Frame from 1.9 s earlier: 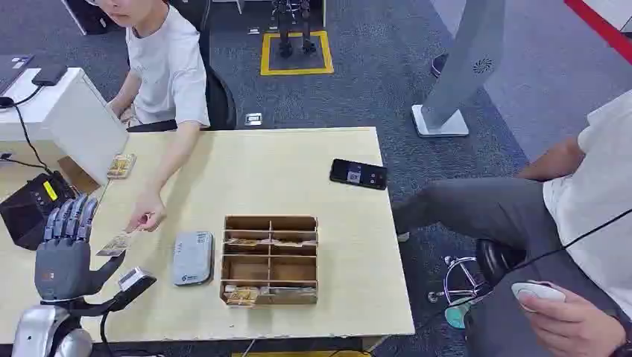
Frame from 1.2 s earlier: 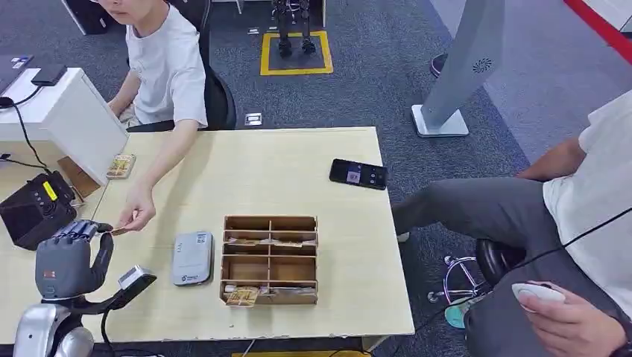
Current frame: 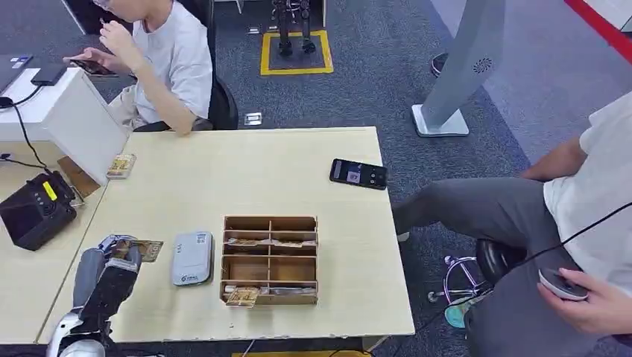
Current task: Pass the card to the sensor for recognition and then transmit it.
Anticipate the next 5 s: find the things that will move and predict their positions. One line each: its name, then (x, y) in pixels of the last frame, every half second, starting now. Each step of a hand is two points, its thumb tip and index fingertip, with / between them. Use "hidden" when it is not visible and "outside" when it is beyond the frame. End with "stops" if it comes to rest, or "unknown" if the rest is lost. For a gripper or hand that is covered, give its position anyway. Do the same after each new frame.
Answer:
yellow illustrated card: (140, 250) (151, 262) (156, 252) (157, 247) (160, 254) (164, 257) (166, 259) (165, 261) (153, 247) (134, 223) (131, 194)
white round remote: (565, 285) (530, 275) (505, 283) (498, 292) (487, 291) (473, 287) (467, 287) (470, 290) (481, 272) (496, 240) (497, 219)
dark smartphone: (93, 68) (97, 70) (89, 66) (91, 67) (92, 68) (98, 80) hidden hidden hidden hidden hidden
robot hand: (134, 248)/(129, 239) (146, 258)/(140, 251) (152, 251)/(145, 242) (154, 248)/(146, 236) (157, 252)/(147, 243) (160, 254)/(150, 246) (162, 256)/(153, 248) (162, 259)/(153, 250) (150, 245)/(139, 239) (131, 219)/(116, 216) (118, 183)/(102, 178)
left person's right-side hand: (103, 30)/(104, 24) (91, 61)/(83, 65) (87, 71)/(71, 66) (86, 67)/(81, 70) (89, 61)/(83, 61) (104, 40)/(102, 36) (109, 30)/(105, 23) (106, 31)/(103, 22) (112, 51)/(110, 47) (124, 85)/(119, 87) (136, 118)/(128, 123)
left person's left-side hand: (71, 58)/(79, 67) (82, 64)/(87, 72) (73, 62)/(81, 69) (78, 64)/(84, 71) (78, 64)/(85, 71) (84, 68)/(89, 77) (100, 92)/(104, 103) (111, 108)/(114, 120) (115, 108)/(117, 121) (118, 108)/(121, 121) (118, 108)/(122, 122)
right person's hand with wristwatch: (561, 270)/(539, 286) (526, 262)/(508, 278) (501, 272)/(485, 288) (493, 280)/(478, 296) (482, 281)/(470, 299) (469, 281)/(459, 300) (462, 283)/(454, 301) (466, 283)/(457, 300) (478, 260)/(465, 278) (492, 226)/(476, 244) (490, 204)/(474, 222)

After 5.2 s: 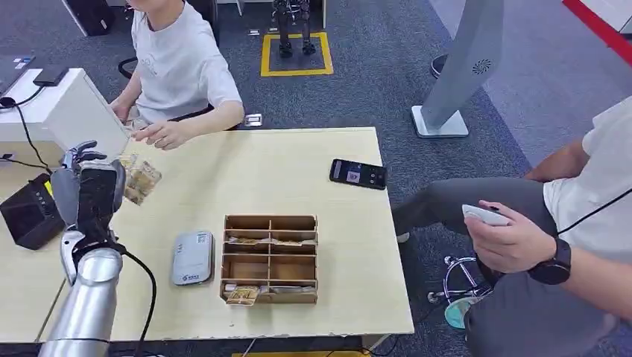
yellow illustrated card: (138, 179) hidden hidden hidden hidden (120, 171) stops
white round remote: (488, 218) (481, 210) (488, 219) (506, 233) (524, 248) (517, 246) (516, 247) (542, 236) (588, 213) (614, 221) (606, 226)
robot hand: (117, 163)/(103, 155) (110, 160)/(103, 151) (117, 156)/(106, 139) (127, 165)/(87, 134) (136, 174)/(69, 129) (147, 208)/(90, 163) (163, 231)/(126, 182) (171, 240)/(138, 193) (187, 252)/(155, 205) (226, 272)/(206, 219) (226, 285)/(214, 234)
left person's right-side hand: (142, 131)/(131, 136) (192, 199)/(204, 209) (197, 183)/(201, 189) (149, 175)/(146, 182) (101, 166)/(91, 175) (120, 158)/(115, 169) (118, 161)/(109, 172) stops
right person's hand with wristwatch: (480, 202)/(466, 220) (475, 196)/(459, 214) (482, 204)/(465, 222) (501, 218)/(484, 235) (520, 233)/(503, 248) (524, 239)/(497, 242) (523, 240)/(495, 244) (549, 231)/(523, 232) (595, 206)/(568, 203) (618, 213)/(594, 213) (611, 219)/(588, 218)

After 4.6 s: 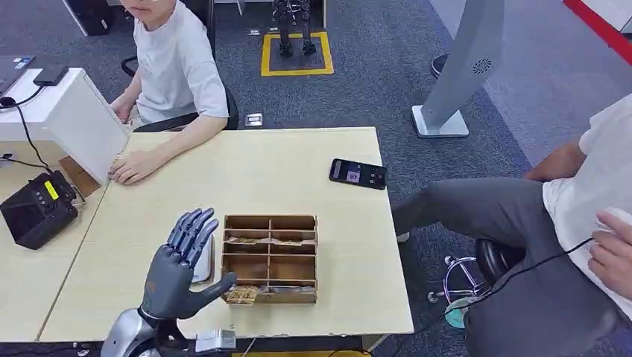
white round remote: (619, 223) (603, 227) (587, 231) (574, 234) (572, 235) stops
robot hand: (234, 276)/(216, 222) (223, 287)/(213, 237) (213, 298)/(210, 253) (208, 307)/(212, 265) (226, 307)/(235, 264) (245, 307)/(258, 263) (246, 307)/(260, 263) (246, 307)/(262, 263) (247, 307)/(263, 263) (247, 306)/(263, 265) (245, 299)/(255, 279)
right person's hand with wristwatch: (622, 214)/(599, 215) (608, 220)/(585, 219) (594, 226)/(570, 223) (582, 231)/(557, 226) (580, 232)/(555, 227) (579, 234)/(552, 229) (578, 235)/(551, 231) (577, 237)/(550, 233) stops

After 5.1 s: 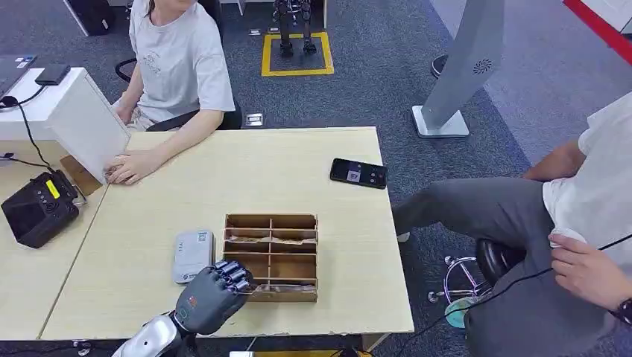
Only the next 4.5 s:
yellow illustrated card: (243, 290) (241, 290) (223, 258) (164, 179) (119, 127) (132, 121) (139, 122) hidden (111, 173) (111, 173)
white round remote: (570, 240) hidden hidden hidden (540, 199) (483, 191) (498, 219) (517, 259) hidden hidden
robot hand: (245, 296)/(250, 286) (244, 295)/(249, 286) (226, 261)/(233, 253) (164, 179)/(175, 171) (120, 127)/(127, 117) (138, 121)/(136, 108) (152, 127)/(149, 101) (122, 160)/(113, 123) (47, 211)/(30, 189) outside
left person's right-side hand: (114, 159)/(105, 173) (116, 151)/(105, 170) (117, 146)/(105, 169) (118, 147)/(107, 164) (128, 142)/(124, 151) (142, 131)/(143, 141) (148, 135)/(143, 147) (135, 146)/(128, 161) (106, 156)/(97, 173) (107, 161)/(99, 177)
left person's left-side hand: (120, 109)/(125, 123) (120, 109)/(125, 123) (120, 109)/(125, 123) (120, 109)/(125, 123) (120, 109)/(125, 123) outside outside outside (49, 48)/(49, 59) (48, 44)/(54, 55)
right person's hand with wristwatch: (577, 239)/(550, 237) outside outside outside (553, 195)/(524, 199) (494, 188)/(464, 192) (511, 213)/(480, 215) (531, 253)/(499, 257) outside outside

